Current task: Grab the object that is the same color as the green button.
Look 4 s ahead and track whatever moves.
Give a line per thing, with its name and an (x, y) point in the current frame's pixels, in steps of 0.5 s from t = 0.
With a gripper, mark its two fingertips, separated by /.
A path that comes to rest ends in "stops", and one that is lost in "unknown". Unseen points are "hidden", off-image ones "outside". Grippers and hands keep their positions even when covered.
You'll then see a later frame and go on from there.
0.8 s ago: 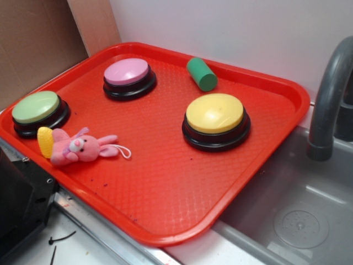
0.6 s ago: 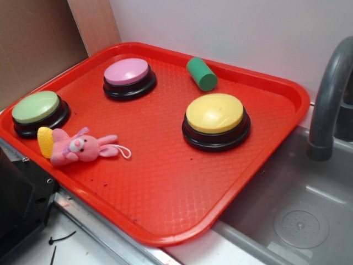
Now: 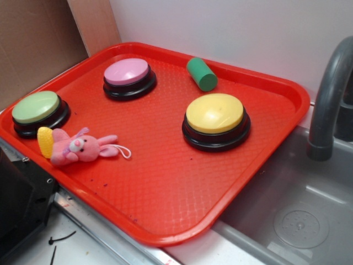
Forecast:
green cylinder block: (202, 74) (202, 74) (202, 74) (202, 74) (202, 74) (205, 74) (188, 52) (157, 22) (120, 2)
robot's right gripper: outside outside (134, 21)/outside (174, 57)/(215, 42) (185, 76)/(224, 66) (196, 84)/(227, 82) (189, 74)/(221, 73) (147, 34)/(181, 34) (81, 4)/(114, 1)

